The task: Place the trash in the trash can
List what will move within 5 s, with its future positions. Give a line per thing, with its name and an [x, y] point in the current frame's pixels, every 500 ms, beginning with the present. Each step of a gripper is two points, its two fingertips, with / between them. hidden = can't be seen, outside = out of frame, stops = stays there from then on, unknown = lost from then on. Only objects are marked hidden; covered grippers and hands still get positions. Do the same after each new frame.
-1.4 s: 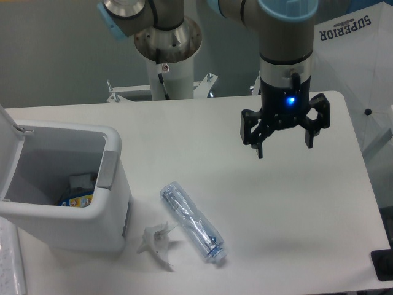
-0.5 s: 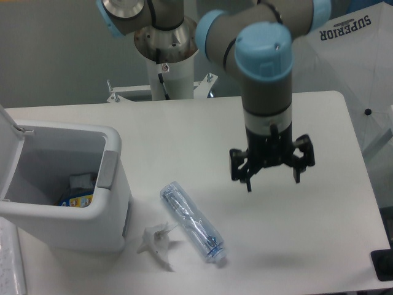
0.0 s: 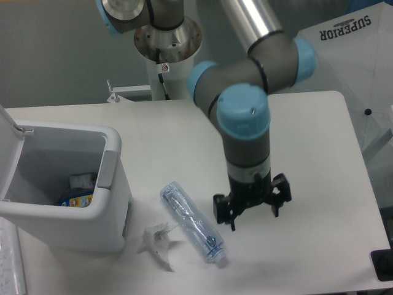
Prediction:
gripper: [275, 213]/[235, 226] [239, 234]/[204, 249] [217, 240]/[184, 258] [189, 245]/[157, 262] [182, 246]/[151, 262] [180, 248]/[152, 263] [177, 249]/[154, 261] [171, 251]/[159, 258] [165, 256]/[165, 256] [193, 255]/[193, 255] [216, 223]/[216, 223]

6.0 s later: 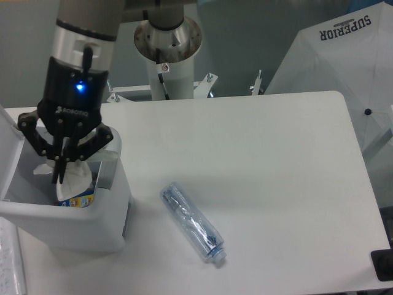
crumpled white wrapper: [74, 175] [69, 177] [86, 195] [88, 198] stops
gripper: [53, 179]/[53, 179] [48, 177]/[46, 176] [70, 163]/[13, 155] [173, 158]/[120, 156] [273, 189]/[233, 197] [276, 229]/[244, 239] [268, 240]/[237, 253] [255, 249]/[224, 261] [245, 257]/[214, 269] [239, 257]/[211, 268] [234, 259]/[212, 268]

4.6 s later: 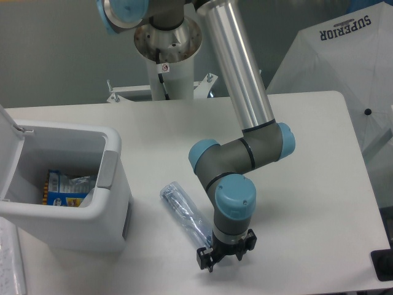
clear plastic bottle: [193, 222] [193, 222] [194, 221] [199, 212] [207, 198] [215, 184] [180, 168] [110, 151] [60, 146] [48, 166] [49, 178]
gripper: [238, 257]/[212, 268] [233, 259]/[211, 268] [227, 260]/[210, 266] [223, 261]/[212, 266] [223, 263]/[214, 266] [267, 240]/[258, 245] [221, 189]/[209, 193] [116, 171]/[100, 173] [57, 188]/[40, 188] [46, 210]/[31, 211] [50, 222]/[34, 222]

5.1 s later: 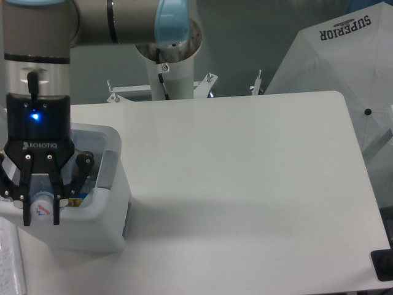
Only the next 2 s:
clear plastic bottle: [49, 179] [66, 172] [53, 193] stops
gripper: [50, 223]/[35, 223] [68, 221]/[23, 223] [147, 209]/[85, 215] [282, 195]/[236, 204] unknown

